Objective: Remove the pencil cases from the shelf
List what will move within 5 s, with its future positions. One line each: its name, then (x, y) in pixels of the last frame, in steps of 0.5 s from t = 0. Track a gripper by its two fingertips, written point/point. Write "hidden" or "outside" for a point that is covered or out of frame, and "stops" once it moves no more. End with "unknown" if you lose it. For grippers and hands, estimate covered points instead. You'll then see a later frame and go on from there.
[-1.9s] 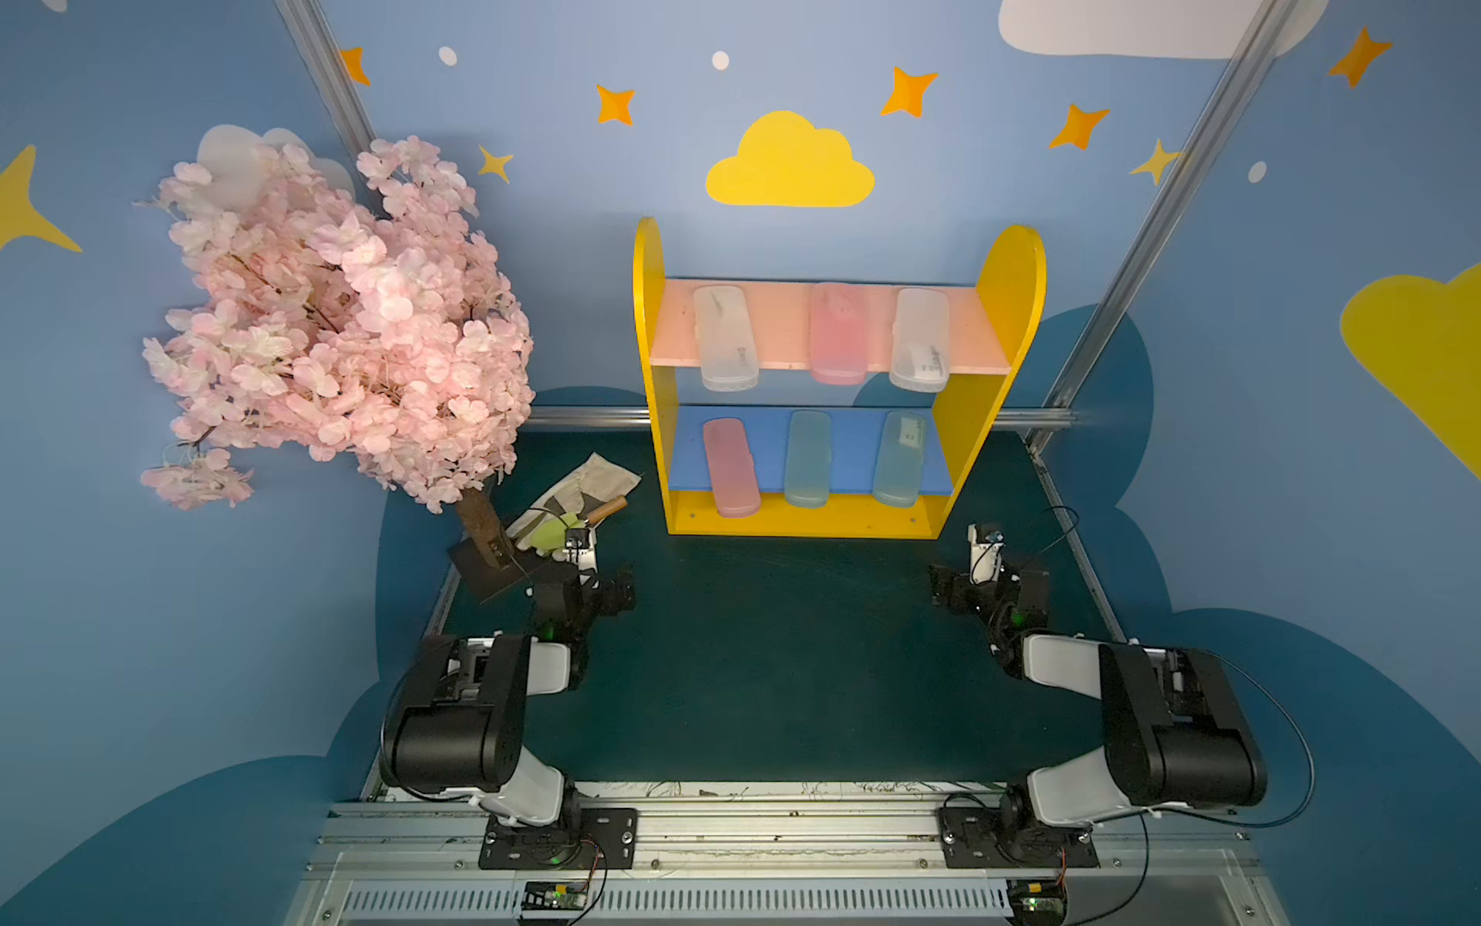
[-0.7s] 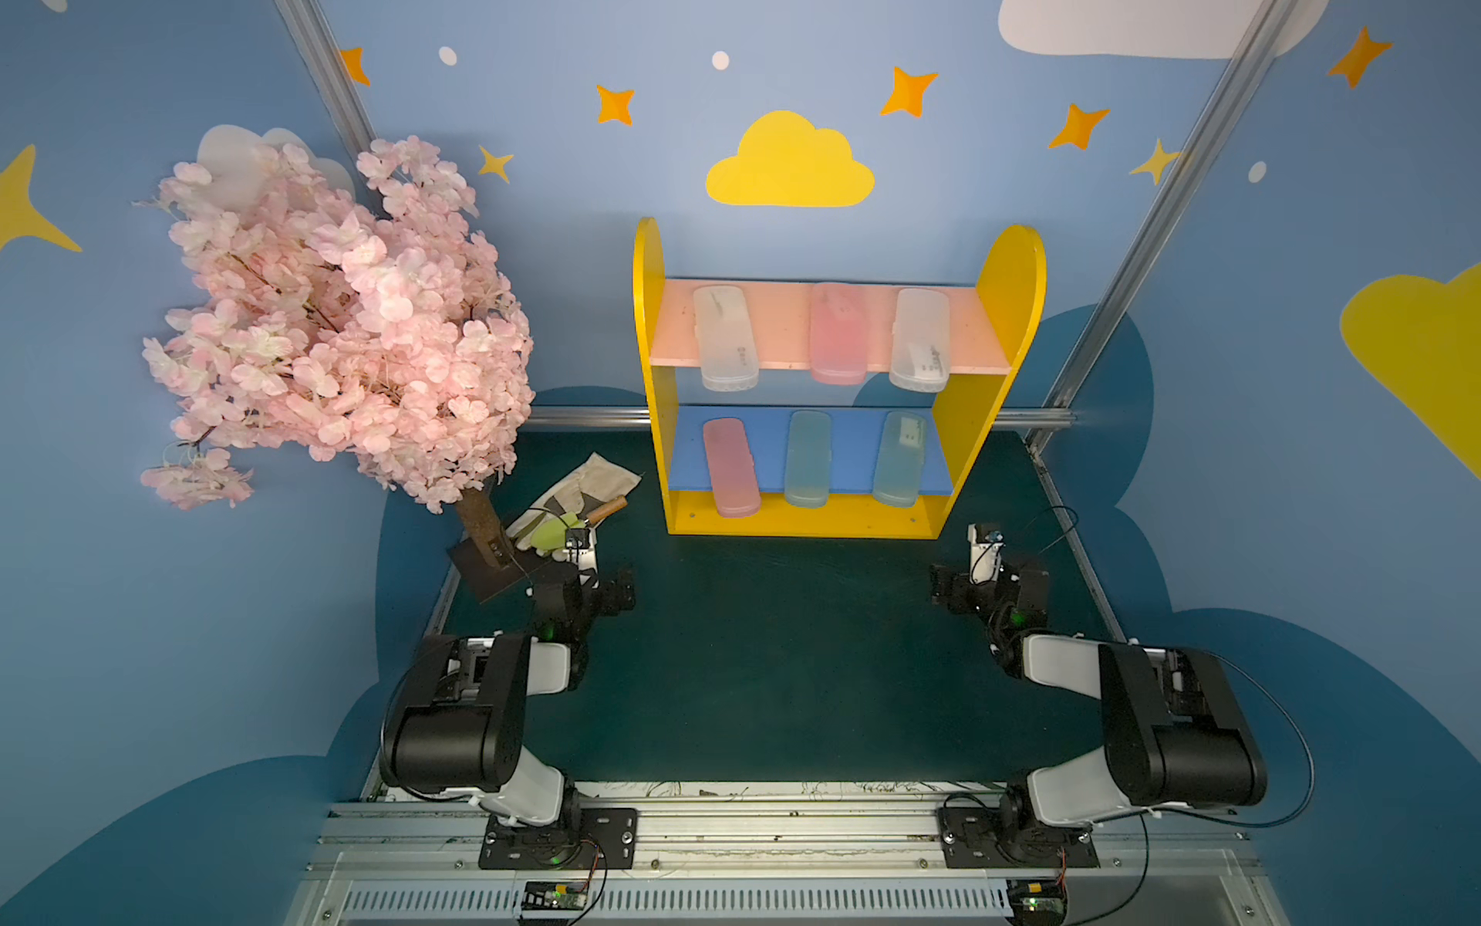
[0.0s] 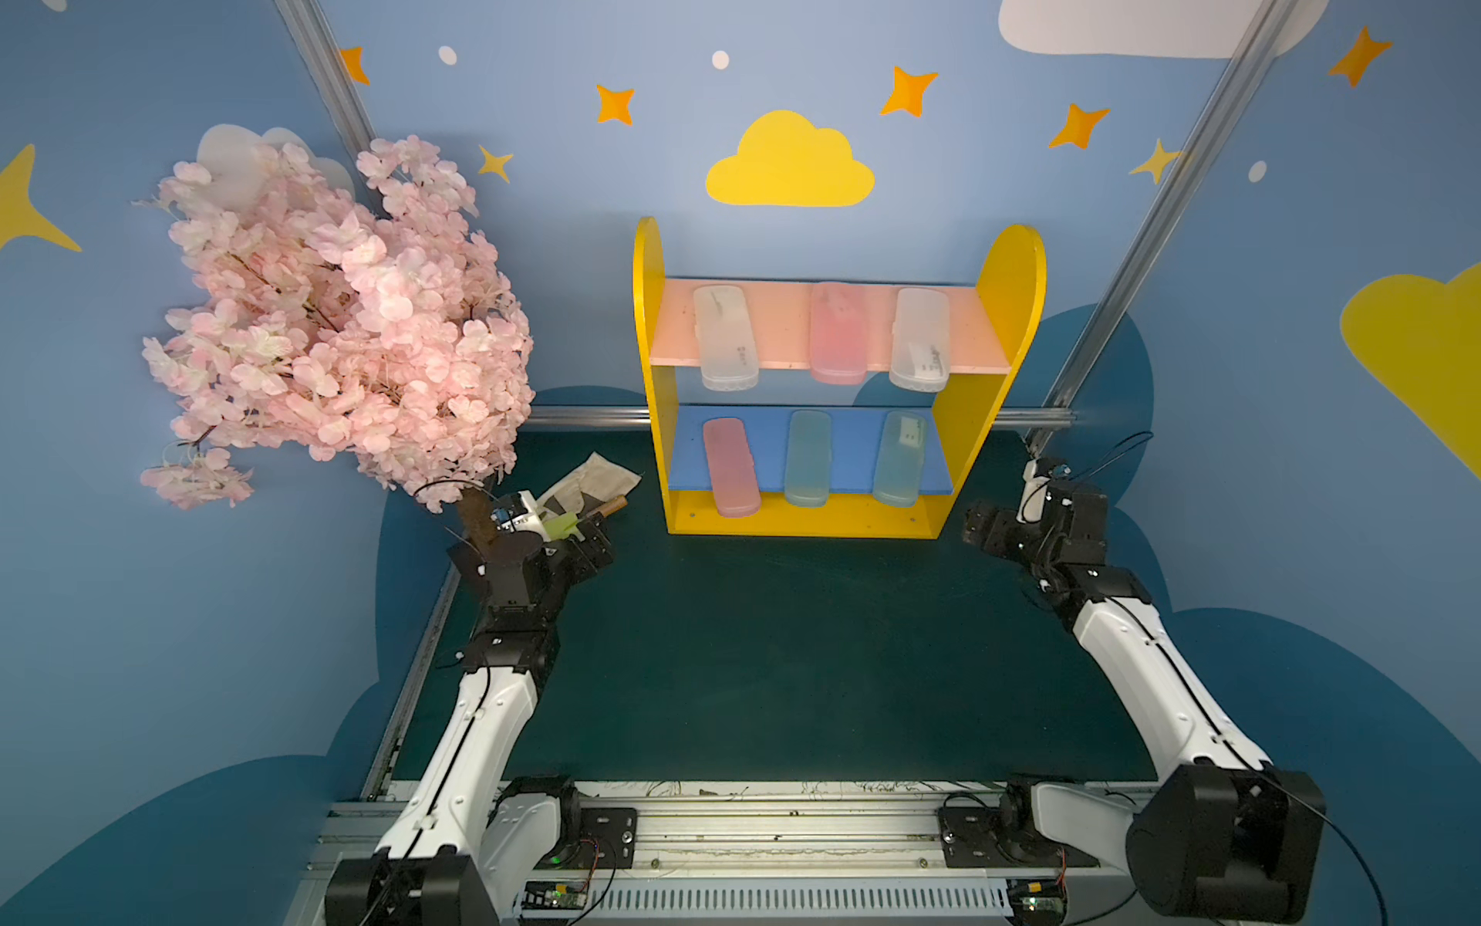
clear pencil case: (724, 338) (724, 338) (724, 338) (724, 338) (724, 338) (724, 334) (723, 345) (717, 418) (744, 500) (782, 522) (793, 523)
robot's left gripper: (547, 537)/(598, 513) (610, 546)/(638, 513) (671, 468)/(681, 423) (694, 407)/(701, 362) (709, 386)/(714, 355) (716, 373)/(719, 354) (719, 371)/(720, 362) (702, 464)/(703, 457) (724, 557)/(725, 553) (762, 572)/(764, 569) (770, 574)/(772, 571)
robot's right gripper: (966, 510)/(1021, 524) (925, 523)/(967, 535) (868, 538)/(907, 548) (872, 532)/(912, 541) (883, 530)/(922, 539) (888, 532)/(927, 540) (892, 533)/(935, 541) (889, 553)/(929, 553) (868, 575)/(889, 578) (825, 560)/(831, 567) (797, 537)/(800, 545)

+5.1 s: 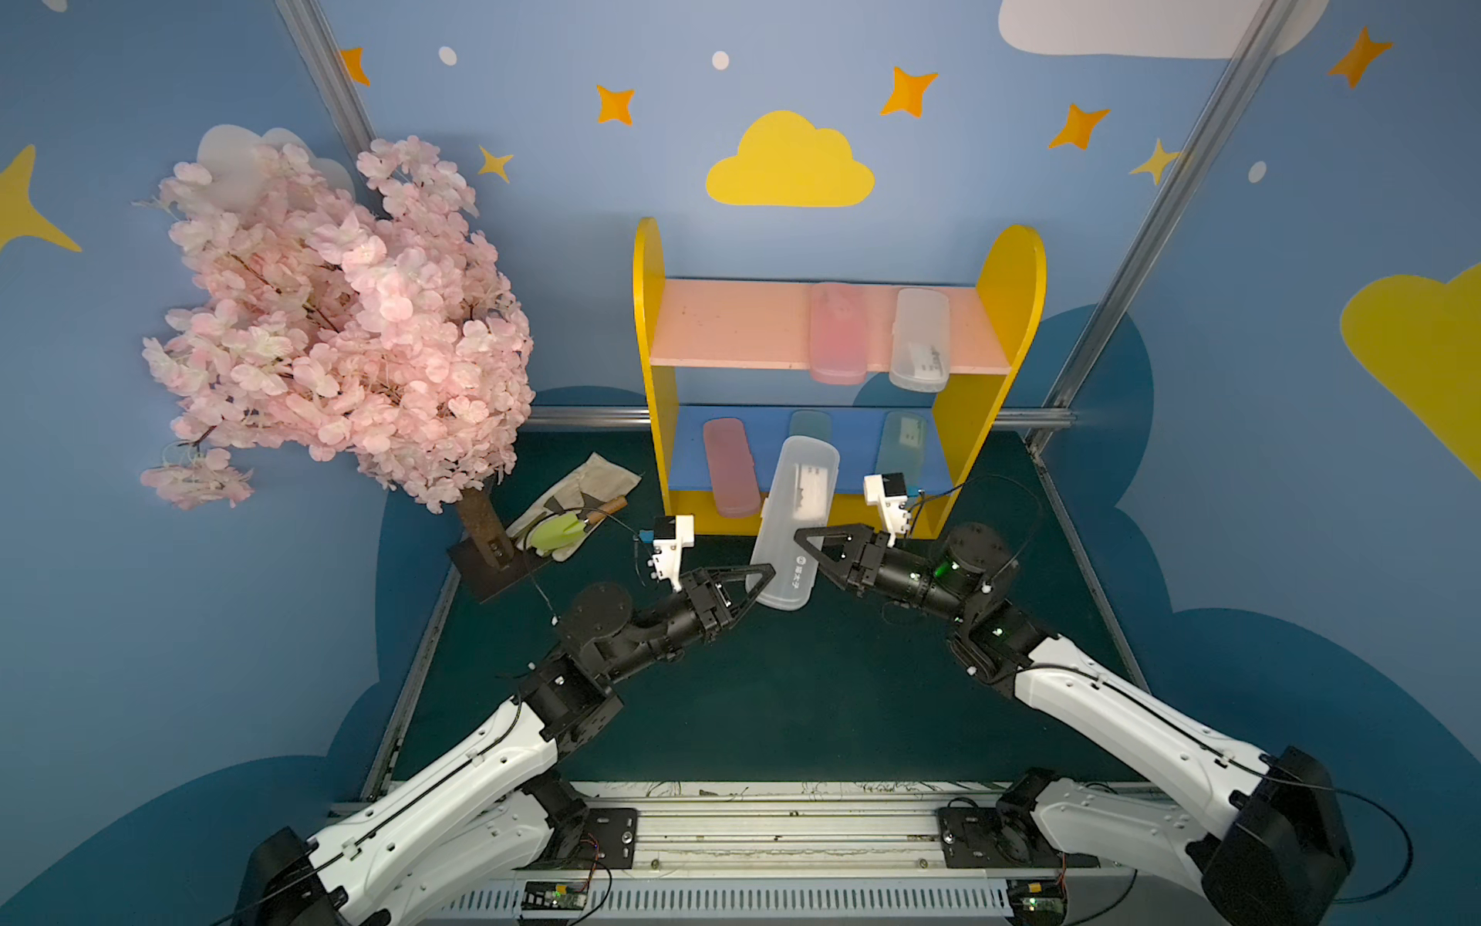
clear pencil case: (794, 523) (790, 523) (761, 560) (705, 608) (664, 621) (645, 618) (648, 627) stops
robot's left gripper: (771, 574)/(772, 571) (767, 576)/(773, 568) (661, 596)/(692, 580) (594, 614)/(637, 595) (583, 623)/(627, 602) (580, 628)/(625, 607) (584, 629)/(628, 608) (592, 627)/(635, 608) (639, 600)/(687, 581) (704, 519)/(746, 497) (774, 446)/(806, 410)
robot's right gripper: (796, 535)/(798, 543) (794, 530)/(794, 534) (768, 568)/(772, 570) (704, 639)/(711, 641) (661, 629)/(668, 632) (638, 620)/(644, 624) (645, 629)/(655, 635) (657, 629)/(682, 645) (690, 629)/(729, 640) (752, 609)/(797, 602) (825, 603)/(876, 594)

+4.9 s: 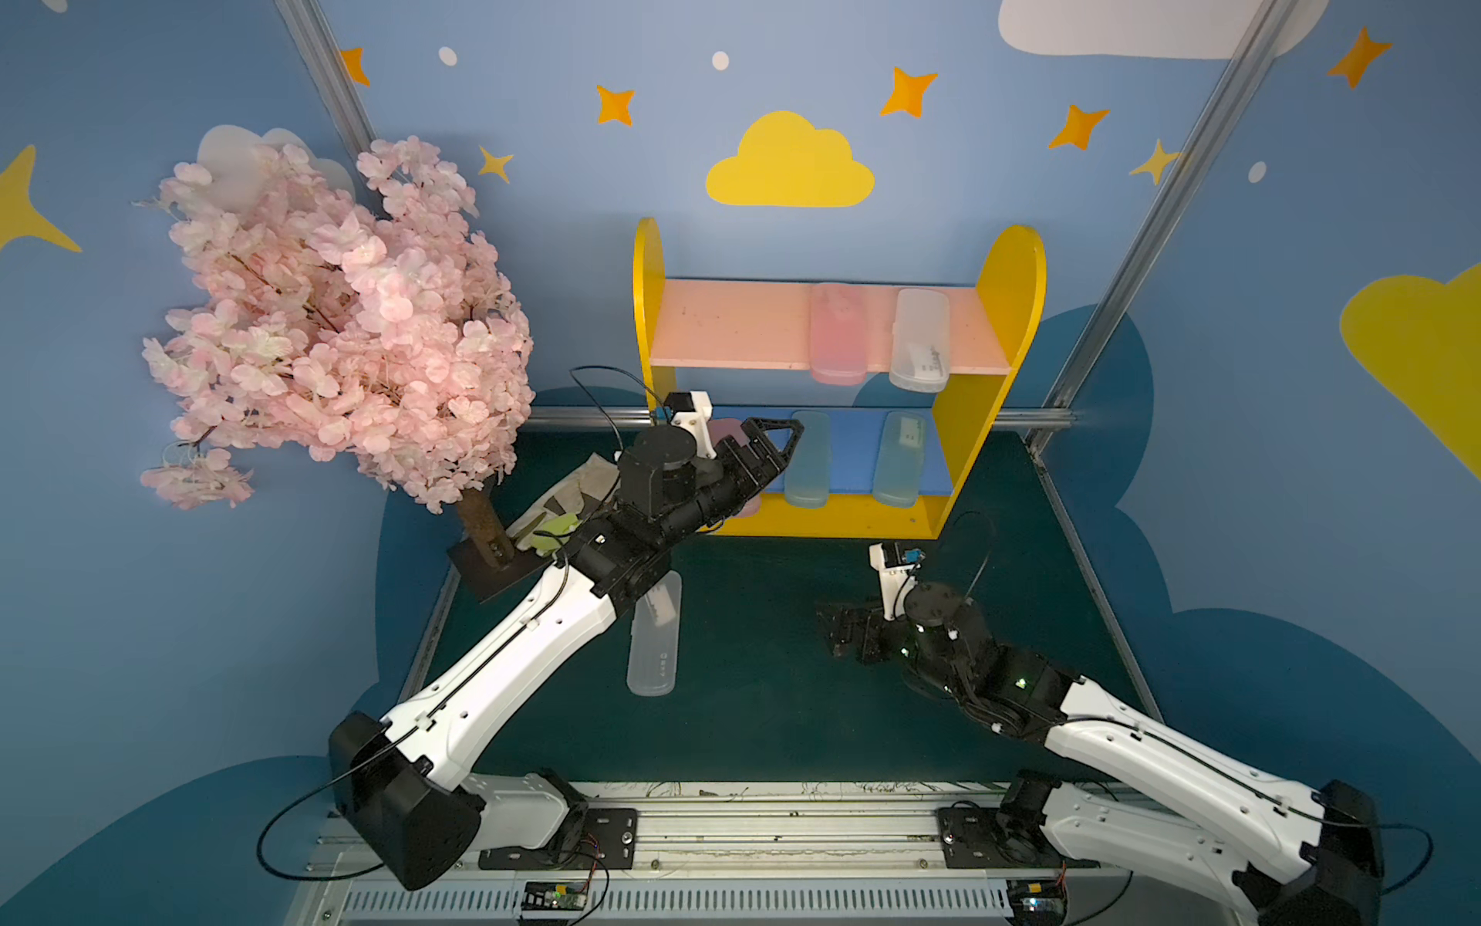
pink pencil case: (838, 333) (838, 333) (838, 333) (838, 333) (839, 330) (839, 336) (799, 408) (752, 500) (743, 517) (747, 523) (738, 556)
robot's left gripper: (763, 458)/(797, 424) (798, 417)/(823, 378) (815, 387)/(831, 355) (820, 377)/(831, 353) (823, 364)/(830, 348) (830, 363)/(833, 355) (772, 454)/(775, 448) (729, 549)/(731, 544) (717, 571)/(718, 567) stops
robot's right gripper: (816, 606)/(866, 598) (856, 599)/(907, 590) (871, 596)/(922, 589) (876, 599)/(928, 593) (879, 601)/(931, 594) (882, 601)/(933, 595) (863, 604)/(907, 594) (828, 584)/(854, 582) (778, 523)/(789, 533) (747, 524)/(753, 537) (746, 521)/(747, 526)

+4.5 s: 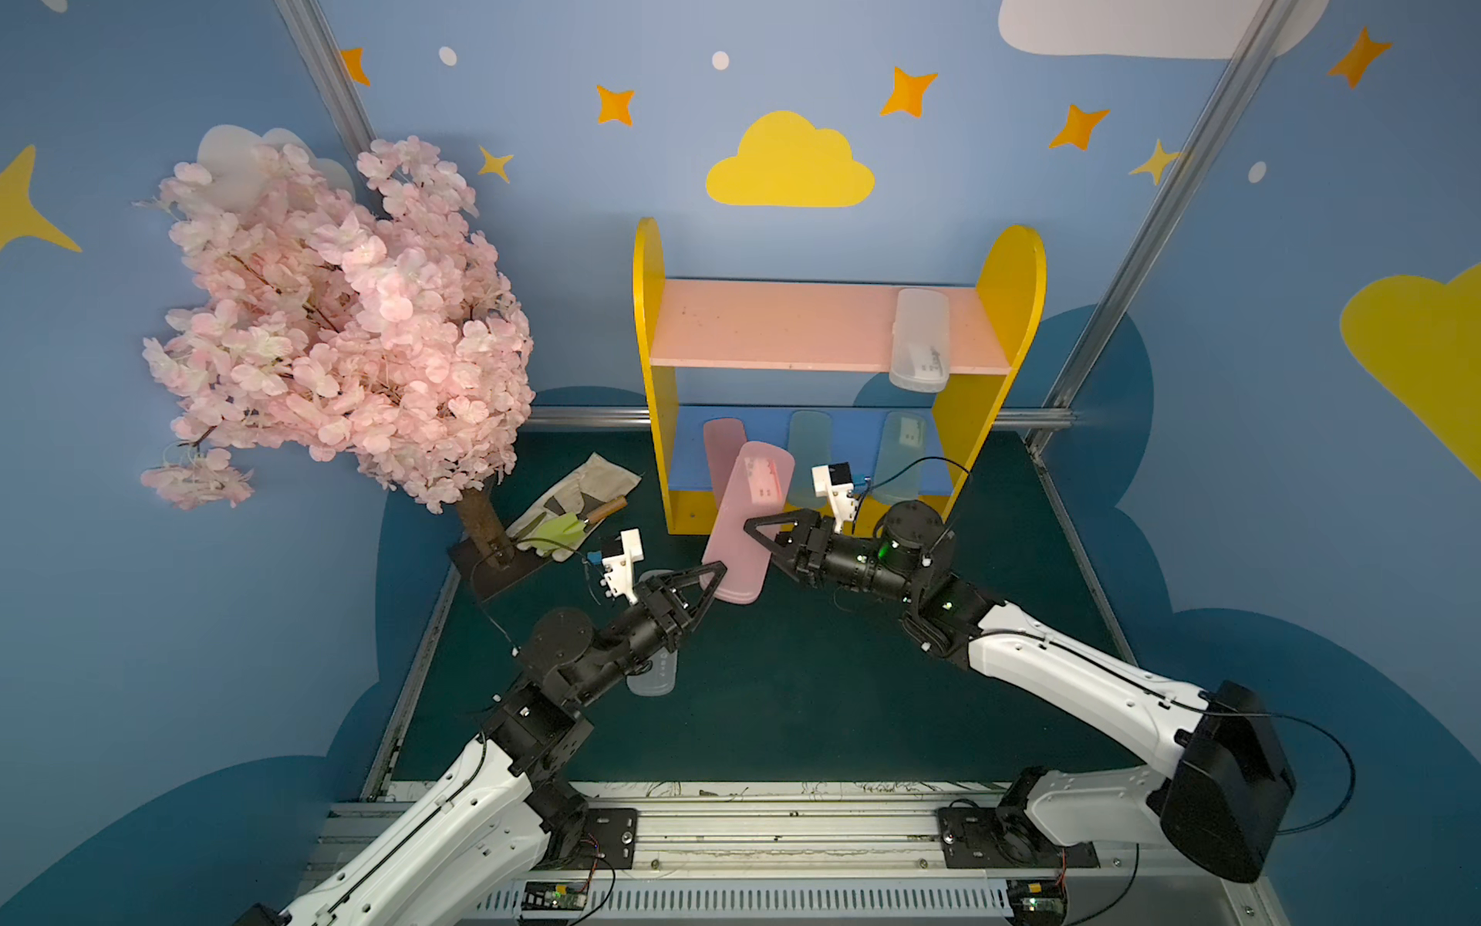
pink pencil case: (747, 523) (738, 556) (728, 589) (715, 627) (713, 639) stops
robot's left gripper: (723, 572)/(723, 568) (725, 572)/(725, 567) (673, 590)/(691, 569) (633, 613)/(663, 594) (628, 619)/(661, 598) (627, 621)/(659, 601) (623, 621)/(653, 601) (624, 620)/(655, 600) (647, 611)/(682, 586) (731, 512)/(762, 479) (834, 443)/(862, 401)
robot's right gripper: (747, 524)/(753, 537) (746, 521)/(747, 526) (746, 559)/(749, 562) (713, 634)/(719, 637) (709, 646)/(715, 649) (697, 639)/(703, 643) (692, 640)/(698, 644) (690, 635)/(707, 646) (717, 631)/(753, 645) (798, 597)/(847, 604) (879, 594)/(930, 597)

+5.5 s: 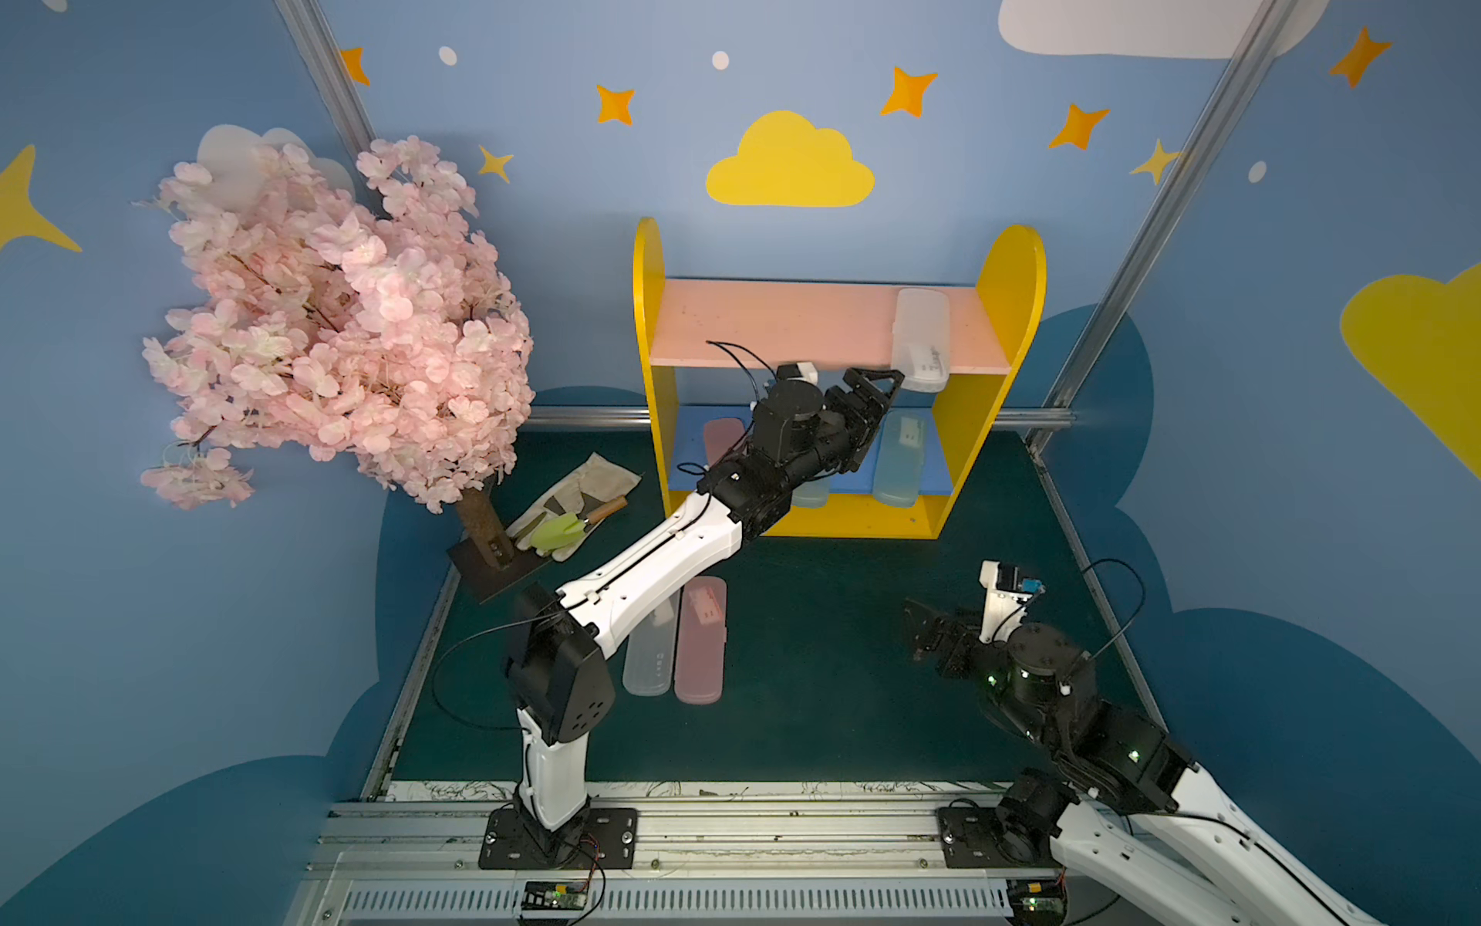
clear pencil case: (919, 340) (919, 340) (919, 340) (922, 337) (918, 351) (846, 406) (790, 471) (781, 497) (787, 504) (792, 512) (794, 556)
robot's left gripper: (877, 416)/(899, 372) (903, 383)/(921, 346) (913, 380)/(926, 356) (916, 370)/(922, 360) (914, 381)/(919, 373) (829, 451)/(833, 445) (766, 540)/(768, 537) (755, 566)/(756, 564) (763, 573)/(765, 572) (763, 575)/(767, 573) (700, 586)/(727, 579)
robot's right gripper: (905, 601)/(957, 606) (913, 599)/(965, 605) (924, 599)/(976, 606) (927, 601)/(979, 609) (919, 603)/(970, 606) (896, 603)/(939, 601) (860, 583)/(882, 583) (813, 527)/(820, 532) (792, 517)/(794, 524) (795, 512)/(794, 514) (791, 564)/(794, 567)

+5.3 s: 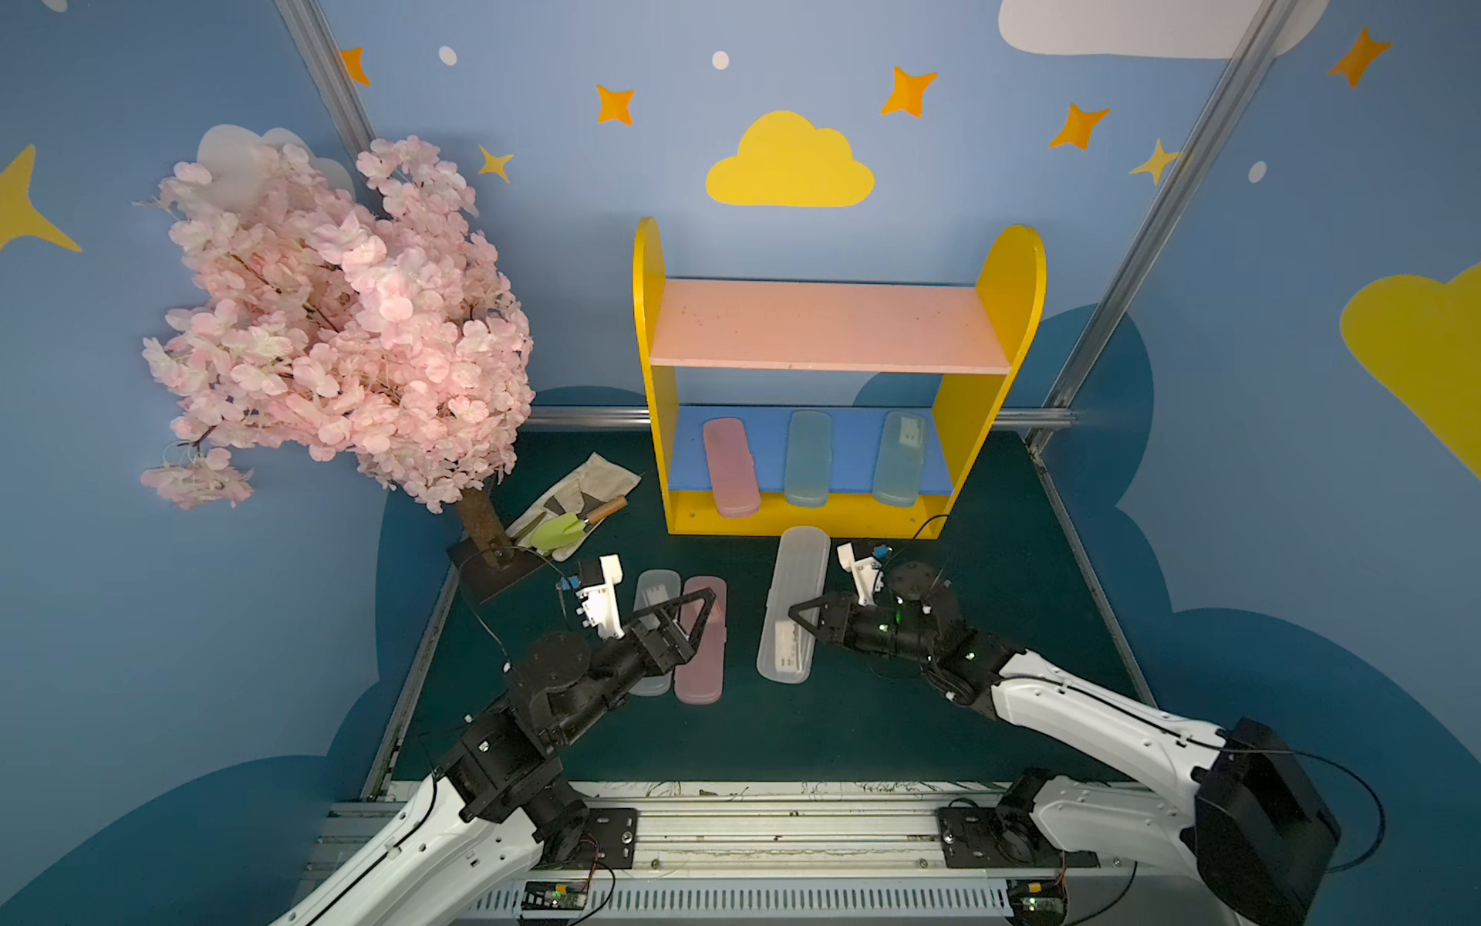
clear pencil case: (794, 604) (767, 635) (753, 635) (750, 643) stops
robot's left gripper: (676, 603)/(711, 595) (672, 609)/(708, 598) (665, 608)/(700, 597) (660, 615)/(695, 603) (660, 615)/(695, 602) (663, 616)/(698, 602) (667, 612)/(706, 593) (681, 574)/(711, 539) (697, 538)/(720, 502) (713, 519)/(732, 491) (723, 501)/(733, 485)
robot's right gripper: (791, 611)/(797, 613) (766, 648)/(772, 650) (749, 640)/(755, 643) (748, 647)/(754, 650) (746, 643)/(765, 654) (755, 646)/(779, 656) (763, 639)/(797, 647) (807, 615)/(852, 613) (851, 627)/(896, 622) (863, 619)/(908, 613) (863, 619)/(909, 613)

